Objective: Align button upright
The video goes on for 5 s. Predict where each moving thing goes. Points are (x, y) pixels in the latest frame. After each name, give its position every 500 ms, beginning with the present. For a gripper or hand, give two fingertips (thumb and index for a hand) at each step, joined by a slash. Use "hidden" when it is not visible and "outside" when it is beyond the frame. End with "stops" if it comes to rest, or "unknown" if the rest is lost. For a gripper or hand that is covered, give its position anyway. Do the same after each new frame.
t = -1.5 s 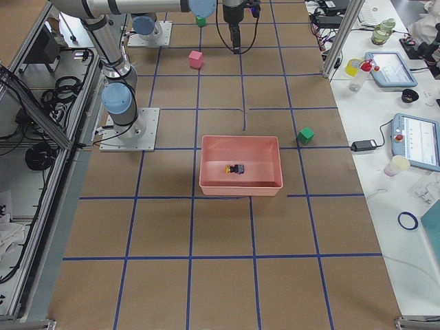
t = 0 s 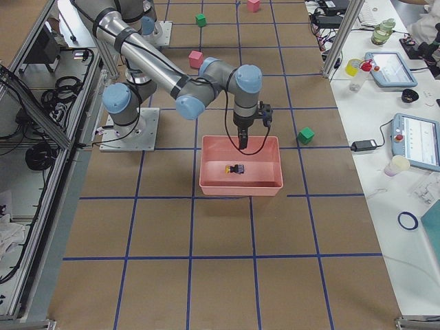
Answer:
yellow-capped push button: (235, 169) (235, 169) (235, 169) (235, 169) (235, 169) (235, 169) (235, 169) (236, 168) (241, 148) (247, 124) (254, 100)
robot's right gripper: (241, 131)/(242, 149) (234, 147)/(236, 165) (233, 151)/(234, 168) (233, 152)/(235, 170) (237, 156)/(238, 174) (237, 158)/(237, 176) (237, 160)/(237, 176) (237, 165)/(237, 172) (241, 162)/(241, 170) (251, 142)/(251, 150) (257, 101)/(258, 108)

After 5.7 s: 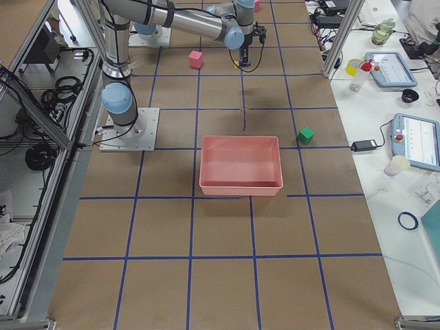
yellow-capped push button: (243, 63) (240, 66) (238, 69) stops
robot's right gripper: (244, 61)/(244, 67) (240, 62)/(240, 67) (239, 66)/(239, 71) (238, 68)/(238, 73) (238, 66)/(238, 73) (241, 56)/(241, 67) (240, 49)/(241, 61) (236, 36)/(238, 49) stops

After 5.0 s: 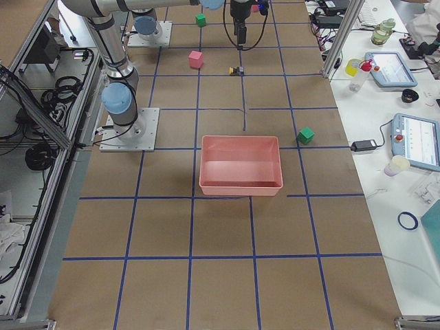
robot's left gripper: outside outside/(238, 7) (237, 24)/(236, 32) (229, 44)/(228, 51) (228, 54)/(228, 62) (231, 62)/(231, 70) (233, 67)/(233, 75) (236, 70)/(236, 73) (238, 64)/(240, 68) (235, 66)/(240, 68) (233, 66)/(239, 66)

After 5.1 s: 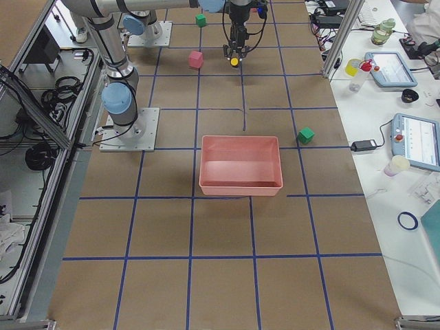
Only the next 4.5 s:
human hand on the left: outside outside outside outside outside outside (76, 124)/(69, 135) (62, 139)/(54, 148) (46, 155)/(38, 162) (38, 164)/(30, 170)
robot's left gripper: (233, 66)/(239, 66) (230, 66)/(236, 66) (229, 67)/(235, 68) (228, 69)/(234, 70) (226, 65)/(241, 66) (235, 54)/(251, 53) (244, 36)/(256, 38) (243, 8)/(249, 15) outside outside

